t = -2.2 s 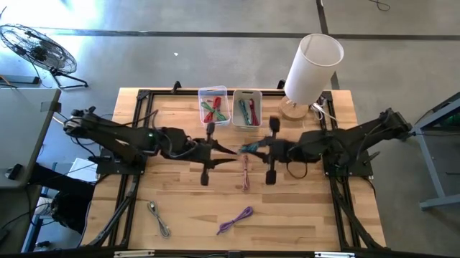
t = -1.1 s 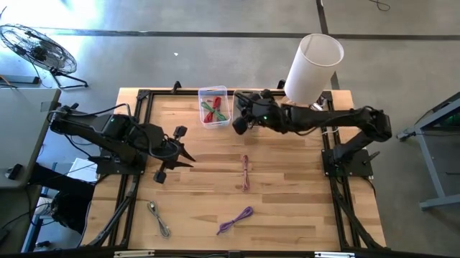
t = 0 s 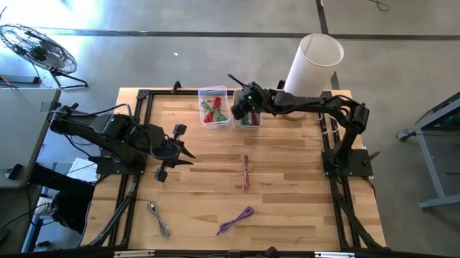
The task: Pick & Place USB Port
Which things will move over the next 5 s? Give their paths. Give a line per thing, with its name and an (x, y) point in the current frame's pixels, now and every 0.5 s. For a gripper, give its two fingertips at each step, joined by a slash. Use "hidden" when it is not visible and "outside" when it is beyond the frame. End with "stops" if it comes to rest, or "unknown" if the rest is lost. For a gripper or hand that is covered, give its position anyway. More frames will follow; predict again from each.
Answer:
robot's right gripper: (239, 104)/(243, 102) (226, 109)/(233, 104) (239, 149)/(241, 140) (244, 166)/(251, 158) (250, 175)/(258, 168) (244, 168)/(250, 163) (242, 169)/(249, 163) (243, 170)/(250, 164) (244, 173)/(251, 167) (251, 167)/(252, 165) (251, 167)/(251, 166)

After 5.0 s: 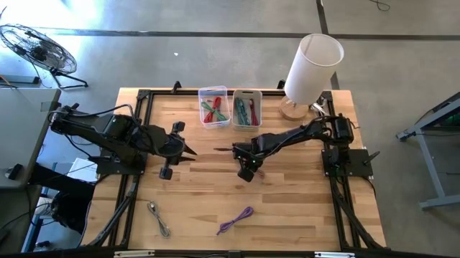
pink coiled USB cable: (252, 166) (244, 159) (246, 160) (241, 156) (236, 159) (239, 164) (238, 165) (238, 163) (239, 162) stops
robot's left gripper: (196, 155)/(195, 160) (202, 151)/(201, 156) (207, 138)/(206, 152) (223, 138)/(222, 153) (236, 143)/(236, 159) (238, 147)/(237, 164) (237, 155)/(234, 171) (238, 153)/(235, 170) (243, 154)/(240, 171) (245, 157)/(244, 167) (243, 153)/(243, 157)
robot's right gripper: (251, 167)/(251, 166) (245, 159)/(245, 159) (249, 161)/(249, 161) (243, 155)/(243, 154) (239, 159)/(239, 159) (239, 161)/(239, 160) stops

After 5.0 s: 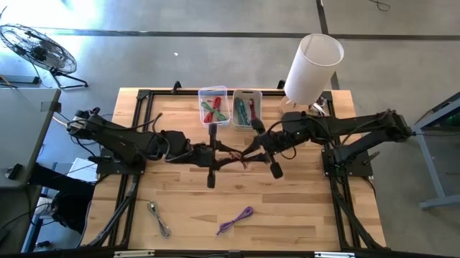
pink coiled USB cable: (239, 158) (221, 131) (210, 115) hidden hidden hidden hidden (214, 110) stops
robot's left gripper: (243, 153)/(243, 157) (217, 132)/(216, 135) (210, 110)/(208, 112) (212, 113)/(209, 114) (216, 112)/(213, 113) (210, 104)/(206, 106) (210, 136)/(206, 141) (191, 172)/(188, 177) (170, 200)/(172, 206) (165, 218)/(169, 224) (162, 224)/(170, 232)
robot's right gripper: (242, 162)/(240, 158) (259, 155)/(256, 145) (261, 157)/(258, 147) (261, 157)/(258, 147) (261, 157)/(258, 146) (261, 157)/(258, 147) (261, 157)/(258, 147) (264, 167)/(260, 156) (271, 181)/(265, 170) (303, 206)/(291, 198) (316, 211)/(304, 204)

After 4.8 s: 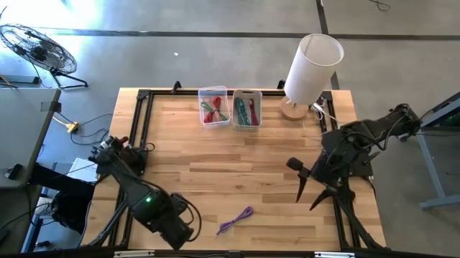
robot's left gripper: (164, 225)/(168, 231) (146, 228)/(158, 238) (150, 214)/(163, 221) (153, 217)/(165, 224) (161, 211)/(173, 216) (183, 203)/(193, 210) (182, 202)/(192, 208) (173, 203)/(183, 211) (188, 214)/(198, 221) (196, 218)/(206, 223) (195, 215)/(206, 219)
robot's right gripper: (310, 210)/(298, 202) (323, 208)/(311, 201) (326, 205)/(314, 197) (326, 204)/(315, 197) (323, 203)/(312, 196) (313, 198)/(303, 189) (313, 198)/(303, 189) (311, 199)/(301, 190) (312, 200)/(301, 191) (324, 206)/(312, 198) (359, 214)/(345, 211)

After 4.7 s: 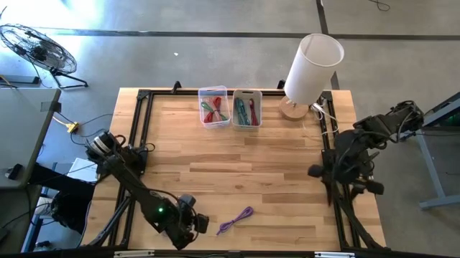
robot's left gripper: (195, 218)/(205, 222) (199, 207)/(208, 214) (206, 197)/(209, 209) (204, 194)/(203, 208) (192, 204)/(182, 214) (171, 202)/(158, 207) (171, 209)/(159, 217) (161, 218)/(148, 225) (161, 216)/(149, 224) (165, 217)/(153, 224) (163, 218)/(162, 219)
robot's right gripper: (343, 212)/(330, 208) (360, 213)/(345, 209) (319, 195)/(308, 185) (292, 202)/(285, 191) (294, 221)/(285, 209) (263, 218)/(259, 205) (258, 230)/(252, 217) (261, 234)/(255, 221) (261, 232)/(254, 219) (260, 230)/(254, 218) (263, 234)/(256, 221)

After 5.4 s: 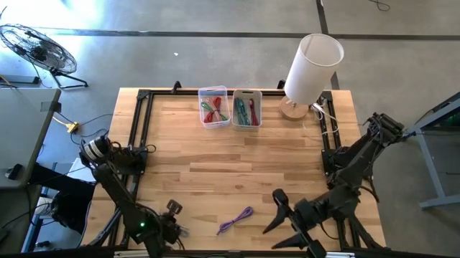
grey coiled USB cable: (175, 226) (202, 201) (225, 177) (239, 164) (245, 155) (246, 150) (250, 148) (257, 146) (261, 138) (254, 117) (252, 114)
robot's left gripper: (175, 223)/(174, 224) (212, 201)/(212, 202) (227, 183)/(227, 183) (241, 158)/(241, 159) (247, 151)/(247, 152) (247, 149)/(246, 150) (246, 148)/(246, 149) (242, 143)/(240, 152) (218, 140)/(215, 149) (200, 129)/(199, 138) (193, 123)/(192, 132)
robot's right gripper: (272, 247)/(264, 234) (277, 252)/(270, 237) (254, 197)/(255, 183) (252, 169)/(256, 152) (241, 158)/(246, 141) (239, 154)/(242, 139) (241, 145)/(241, 144) (245, 143)/(245, 142) (258, 135)/(258, 134) (246, 108)/(246, 107) (240, 102)/(240, 101)

